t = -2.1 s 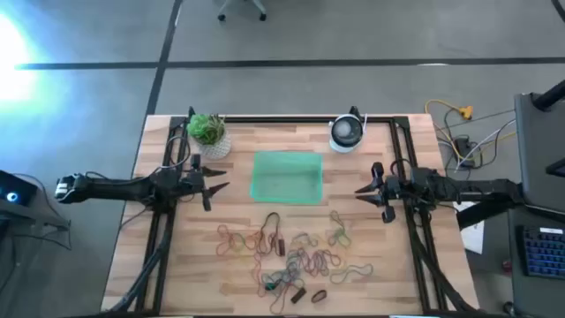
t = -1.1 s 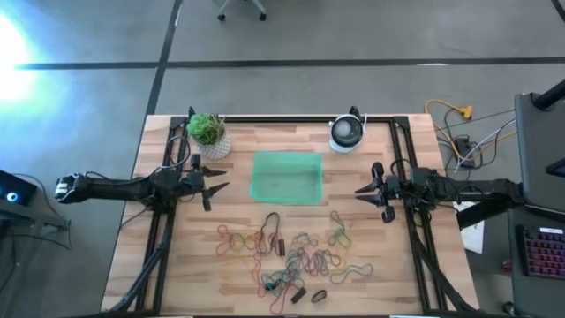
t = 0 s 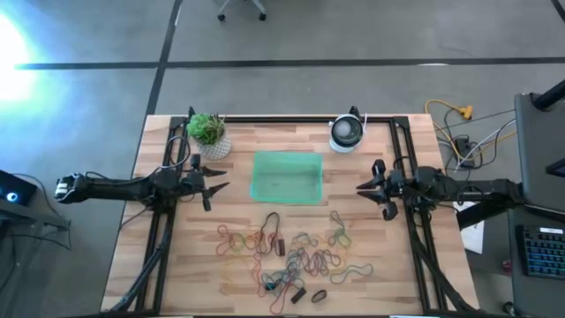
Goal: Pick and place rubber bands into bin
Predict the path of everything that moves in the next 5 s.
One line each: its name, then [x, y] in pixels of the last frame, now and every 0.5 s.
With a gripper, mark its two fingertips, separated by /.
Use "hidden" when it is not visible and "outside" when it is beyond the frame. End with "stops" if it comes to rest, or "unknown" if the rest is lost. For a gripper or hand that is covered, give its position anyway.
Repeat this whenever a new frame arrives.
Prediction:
robot's left gripper: [227, 175]/[230, 184] [228, 174]/[230, 183] [225, 166]/[228, 175] [229, 180]/[228, 189] [231, 185]/[229, 195] [242, 193]/[241, 202] [247, 198]/[245, 206] [240, 207]/[236, 216] [236, 209]/[231, 218] stops
robot's right gripper: [356, 192]/[356, 189] [361, 189]/[360, 186] [374, 188]/[373, 183] [353, 188]/[352, 184] [327, 204]/[325, 201] [318, 224]/[316, 220] [301, 243]/[297, 236] [295, 242]/[292, 237] [288, 237]/[286, 233] [285, 236]/[282, 233] [283, 237]/[281, 233]

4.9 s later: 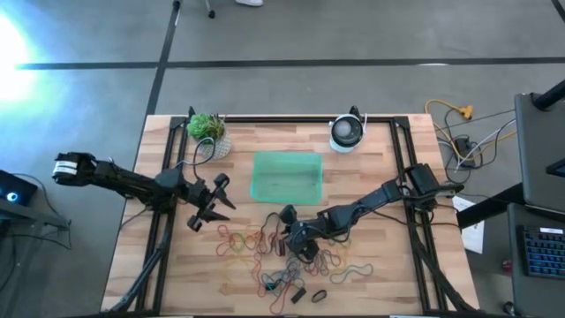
red rubber band: [274, 242] [274, 242] [274, 242] [274, 242] [276, 240] [280, 226] [285, 206] [289, 186] [292, 177] stops
robot's left gripper: [237, 209]/[231, 218] [237, 209]/[231, 218] [237, 209]/[231, 218] [237, 209]/[231, 218] [237, 209]/[231, 218] [237, 209]/[232, 218] [238, 208]/[232, 217] [238, 208]/[232, 217] [243, 210]/[239, 219] [262, 227]/[259, 235] [268, 224]/[268, 233]
robot's right gripper: [284, 237]/[282, 233] [283, 237]/[281, 234] [282, 239]/[280, 236] [280, 238]/[279, 237] [279, 233]/[279, 233] [283, 218]/[283, 218] [287, 179]/[287, 179] [294, 166]/[294, 165] [294, 170]/[294, 167] [304, 187]/[303, 184] [327, 202]/[326, 199]

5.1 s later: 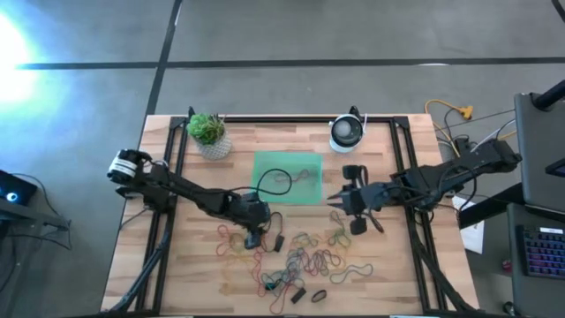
black rubber band: [272, 231] [272, 231] [272, 231] [272, 231] [272, 233] [275, 225] [275, 193] [278, 187] [280, 181] stops
robot's left gripper: [265, 223]/[266, 231] [265, 222]/[266, 230] [264, 222]/[265, 228] [266, 225]/[267, 227] [266, 230]/[266, 230] [274, 220]/[274, 220] [274, 171]/[274, 171] [278, 164]/[278, 164] stops

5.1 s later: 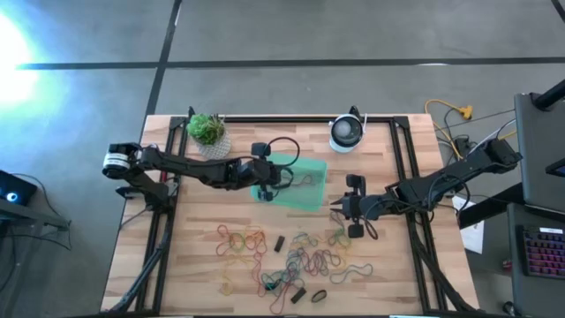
black rubber band: [279, 178] [279, 178] [279, 177] [284, 178] [285, 179] [285, 180] [287, 181] [289, 181] stops
robot's left gripper: [280, 167]/[280, 167] [280, 168]/[280, 168] [280, 166]/[280, 166] [285, 167]/[285, 167] [285, 168]/[285, 168] [287, 167]/[287, 168] [288, 170]/[288, 170] [288, 170]/[288, 170] [286, 168]/[286, 172] [285, 166]/[287, 173] [273, 186]/[274, 192]
robot's right gripper: [332, 208]/[331, 205] [331, 208]/[331, 205] [331, 208]/[331, 205] [331, 208]/[331, 205] [331, 208]/[331, 205] [331, 208]/[331, 205] [331, 208]/[331, 205] [331, 208]/[331, 204] [331, 208]/[331, 205] [334, 216]/[333, 213] [344, 225]/[344, 222]

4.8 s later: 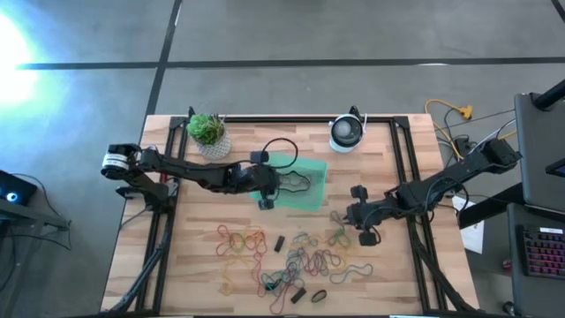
green rubber band: [340, 238] [340, 238] [340, 238] [340, 238] [340, 238] [337, 236] [330, 231] [319, 205] [312, 185] [309, 181] [308, 182]
robot's left gripper: [280, 176]/[281, 182] [271, 200]/[271, 207] [259, 223]/[257, 230] [257, 223]/[256, 230] [257, 223]/[256, 230] [257, 223]/[256, 230] [256, 222]/[255, 229] [256, 216]/[255, 223] [257, 211]/[257, 218] [261, 211]/[261, 218] [259, 216]/[259, 223]
robot's right gripper: [345, 223]/[345, 220] [342, 227]/[341, 224] [339, 232]/[339, 229] [339, 231]/[338, 228] [340, 229]/[339, 226] [337, 230]/[337, 228] [330, 227]/[330, 227] [314, 194]/[314, 194] [310, 177]/[310, 176] stops

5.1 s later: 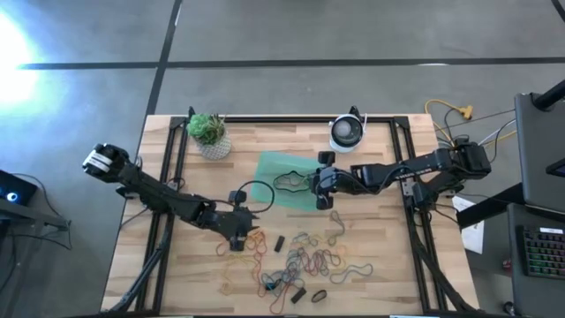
robot's left gripper: [258, 220]/[258, 226] [250, 229]/[250, 235] [241, 232]/[241, 238] [236, 230]/[237, 236] [236, 231]/[236, 235] [236, 232]/[236, 234] [236, 232]/[236, 234] [236, 233]/[236, 233] [246, 231]/[246, 231] [236, 231]/[236, 231] [229, 235]/[229, 235]
robot's right gripper: [309, 179]/[309, 177] [308, 181]/[309, 177] [308, 186]/[308, 181] [308, 204]/[307, 200] stops

